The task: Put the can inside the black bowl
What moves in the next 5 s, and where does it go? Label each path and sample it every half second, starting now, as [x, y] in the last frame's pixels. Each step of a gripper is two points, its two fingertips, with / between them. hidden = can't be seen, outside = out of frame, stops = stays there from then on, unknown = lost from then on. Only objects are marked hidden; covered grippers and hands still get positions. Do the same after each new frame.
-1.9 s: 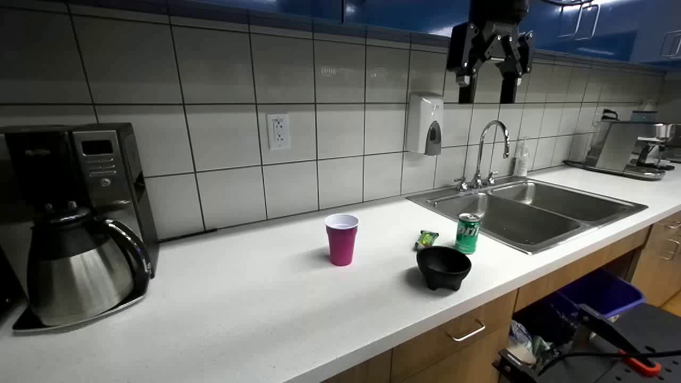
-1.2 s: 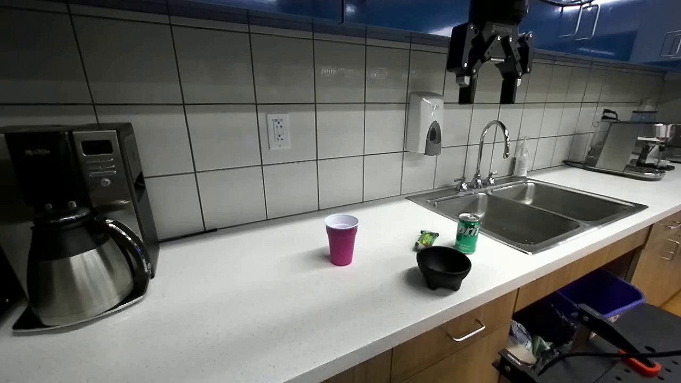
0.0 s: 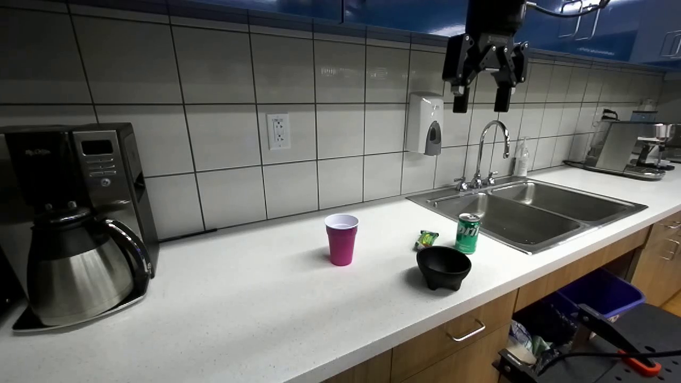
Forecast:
gripper: [498, 111]/[462, 113] [489, 122]/[453, 124] [490, 135]/[455, 138] [491, 153]/[456, 156] [487, 168]/[454, 171] [486, 181]/[455, 184] [488, 193]/[456, 197] [491, 204]/[460, 208] [492, 213]/[460, 218] [489, 219]/[458, 223] [485, 224]/[454, 229]

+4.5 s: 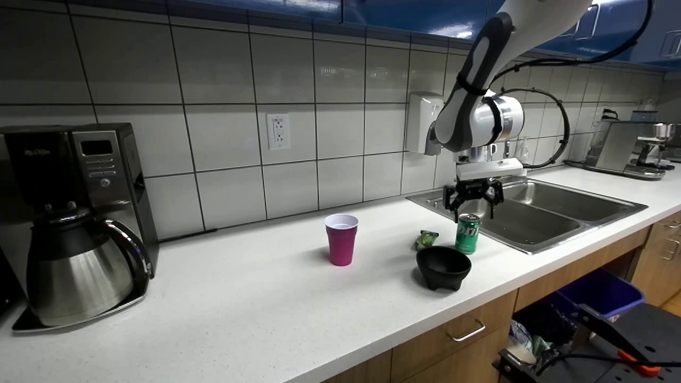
green soda can: [467, 233] [467, 233] [468, 233] [468, 233] [465, 217] [462, 203] [456, 205] [451, 207] [446, 211] [447, 219] [447, 228]
gripper: [489, 218]/[458, 223] [485, 224]/[455, 228] [483, 231]/[456, 235] [480, 233]/[459, 236] [477, 219]/[456, 222] [473, 204]/[452, 206] [465, 199]/[443, 201] [457, 202]/[434, 204] [458, 209]/[436, 213] [459, 218]/[437, 223] [457, 224]/[435, 230]

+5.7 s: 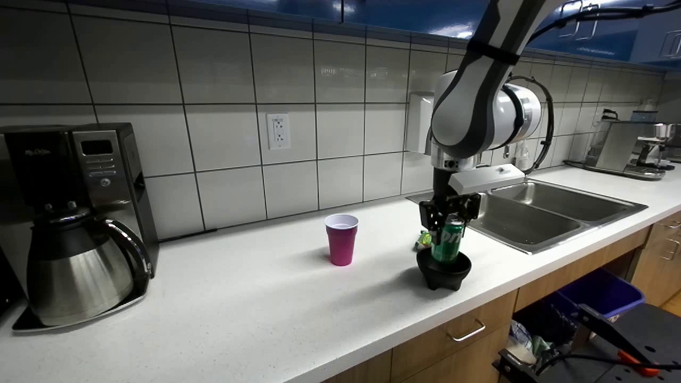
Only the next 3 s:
green soda can: [448, 239] [449, 247] [449, 254] [445, 259] stops
gripper: [458, 237]/[437, 244] [458, 245]/[437, 252] [460, 249]/[439, 257] [462, 241]/[432, 252] [456, 226]/[426, 236] [454, 213]/[424, 221] [462, 205]/[431, 213]

